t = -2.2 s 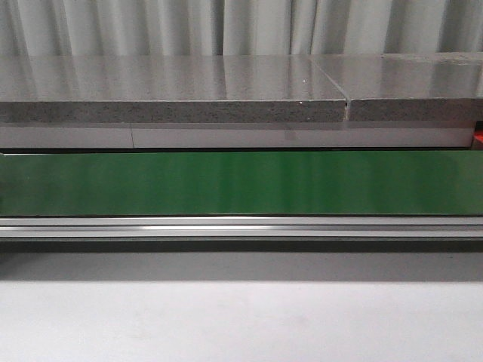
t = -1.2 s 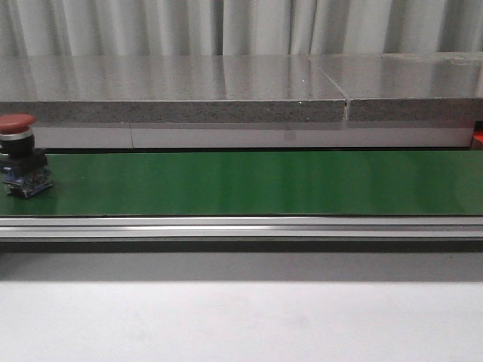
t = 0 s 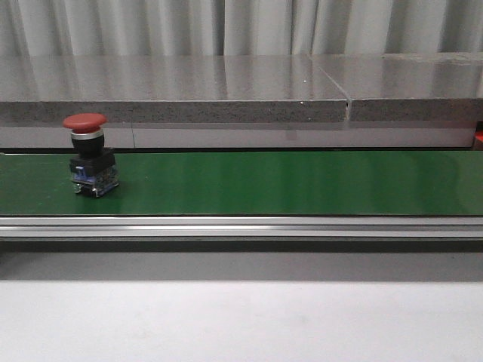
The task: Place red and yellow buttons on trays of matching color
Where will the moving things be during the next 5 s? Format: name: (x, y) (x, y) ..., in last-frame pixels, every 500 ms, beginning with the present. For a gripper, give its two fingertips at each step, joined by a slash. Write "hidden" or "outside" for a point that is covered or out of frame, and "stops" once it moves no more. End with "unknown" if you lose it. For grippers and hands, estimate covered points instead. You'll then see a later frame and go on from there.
red push button: (91, 155) (119, 155) (147, 155) (176, 155) (205, 155) (233, 155) (262, 155) (291, 155) (320, 155) (349, 154) (379, 154)
yellow push button: hidden hidden hidden hidden hidden (0, 152) (4, 152) (23, 152) (49, 152) (75, 152) (103, 152)

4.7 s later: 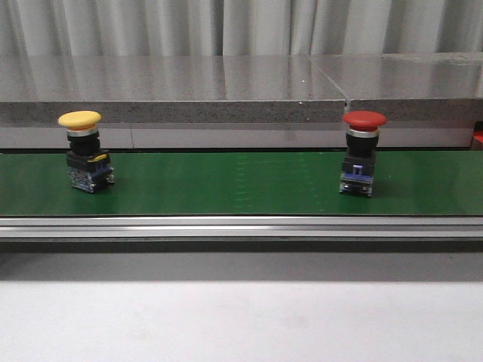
red push button: (361, 154) (391, 154) (420, 153) (448, 153) (473, 152) (481, 144) (481, 137) hidden hidden hidden hidden
yellow push button: (86, 152) (114, 152) (141, 152) (169, 151) (198, 151) (226, 151) (254, 151) (283, 150) (313, 150) (343, 150) (374, 149)
robot's right gripper: outside outside outside outside (469, 103)/outside (477, 126)/outside outside outside outside outside outside

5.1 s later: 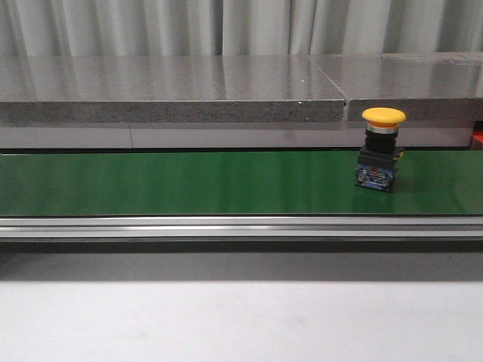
yellow push button: (380, 149) (406, 149) (435, 149) (464, 149) (480, 148) hidden hidden hidden hidden hidden hidden
robot's right gripper: outside outside outside outside (463, 104)/outside (472, 129)/outside outside outside outside outside outside

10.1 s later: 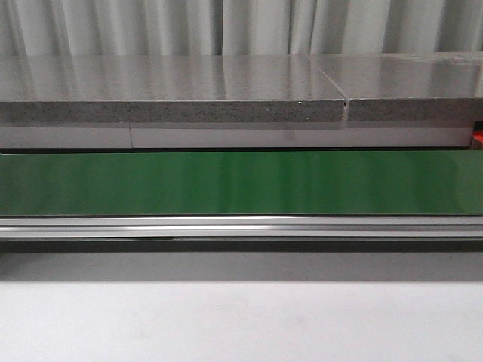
red push button with yellow tab: hidden hidden hidden hidden hidden hidden hidden hidden (3, 149) (16, 149) (35, 149)

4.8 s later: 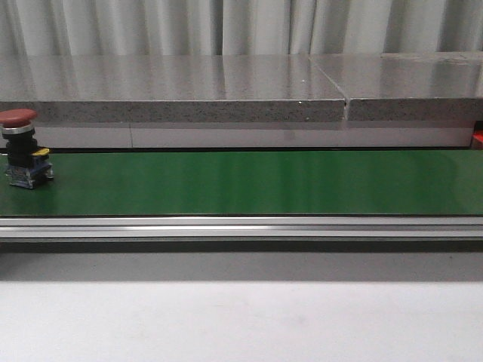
red push button with yellow tab: (24, 149) (51, 149) (78, 148) (108, 148) (140, 148) (167, 148) (193, 148) (220, 147) (247, 147) (276, 147) (304, 147)
yellow push button: hidden hidden hidden hidden hidden hidden hidden hidden hidden (0, 150) (10, 150)

